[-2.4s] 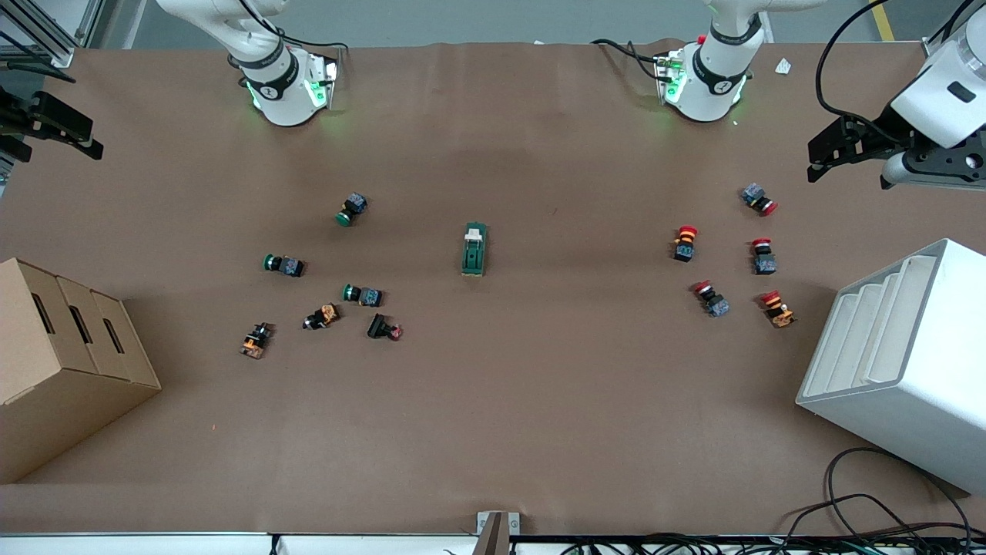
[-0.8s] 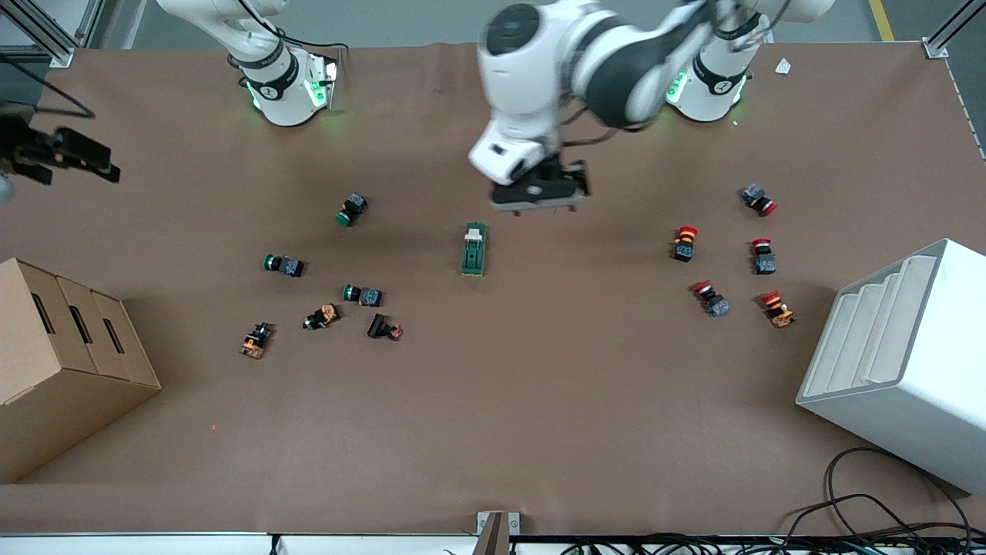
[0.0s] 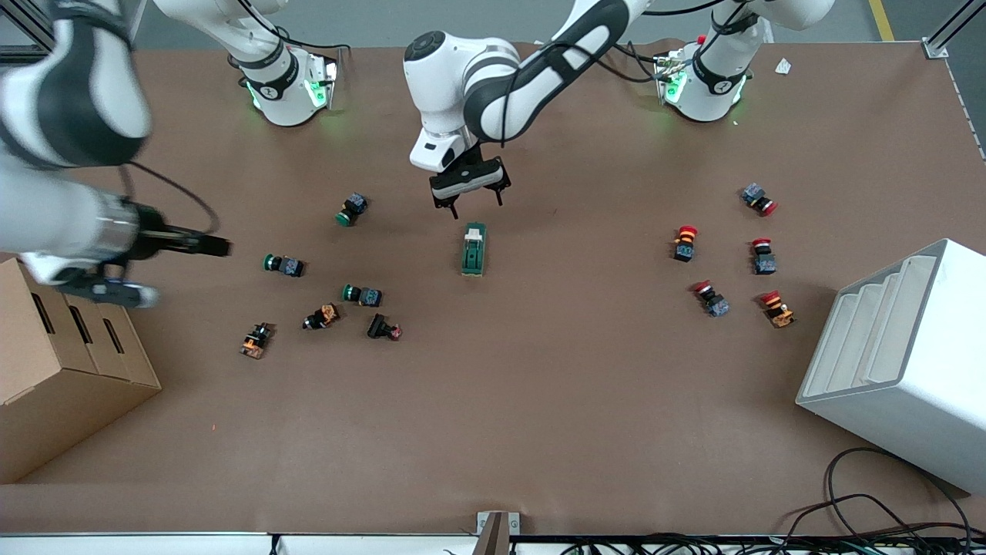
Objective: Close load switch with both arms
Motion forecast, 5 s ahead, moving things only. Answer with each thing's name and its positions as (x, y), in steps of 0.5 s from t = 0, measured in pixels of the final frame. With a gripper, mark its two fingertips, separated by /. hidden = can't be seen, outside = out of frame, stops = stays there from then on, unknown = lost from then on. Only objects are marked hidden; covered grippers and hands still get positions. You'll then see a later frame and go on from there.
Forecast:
robot's left gripper: (457, 216)/(497, 204) (458, 220)/(496, 210) (454, 224)/(492, 218) (463, 232)/(501, 227) (464, 232)/(501, 228) (460, 238)/(497, 235) stops
robot's right gripper: (183, 239)/(232, 249) (339, 237)/(378, 257) (406, 236)/(440, 257) (439, 233)/(472, 252) (449, 233)/(482, 252) (458, 228)/(490, 247) (466, 225)/(497, 244) (470, 226)/(500, 246) (472, 228)/(502, 249) (470, 239)/(500, 262) (473, 249)/(502, 273)

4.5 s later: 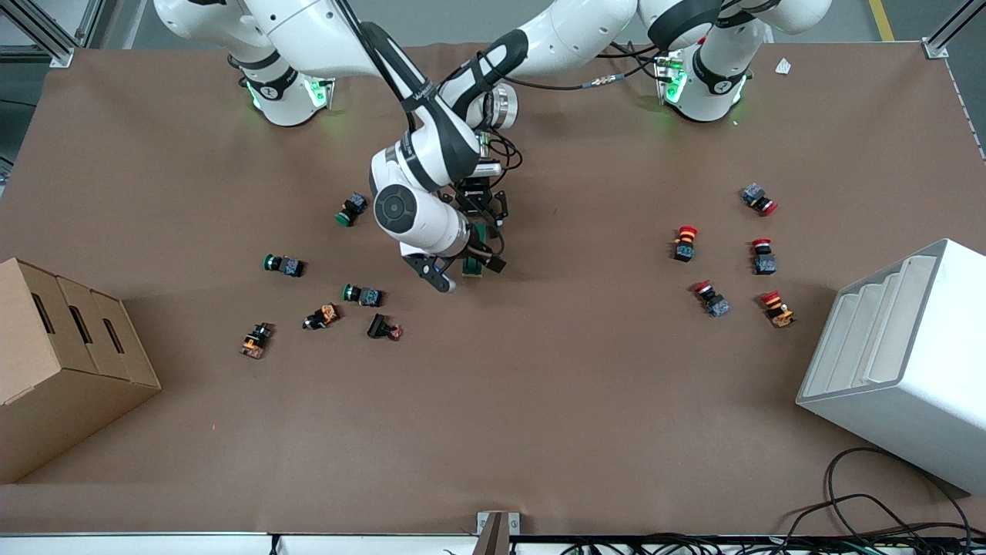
robot's left gripper: (458, 240)/(495, 238) (458, 240)/(495, 238) (458, 240)/(495, 238) (459, 242)/(496, 239) (460, 242)/(496, 240) (459, 244)/(496, 242) (450, 248)/(488, 241) (443, 260)/(484, 246) (494, 284)/(545, 267) (657, 329)/(717, 315) (829, 329)/(894, 323)
robot's right gripper: (470, 239)/(500, 262) (473, 249)/(502, 273) (480, 261)/(508, 284) (477, 268)/(507, 289) (461, 276)/(493, 296) (382, 291)/(422, 303) (207, 292)/(258, 296) (82, 258)/(140, 262) (73, 254)/(132, 258) (62, 245)/(122, 249) (65, 245)/(125, 249)

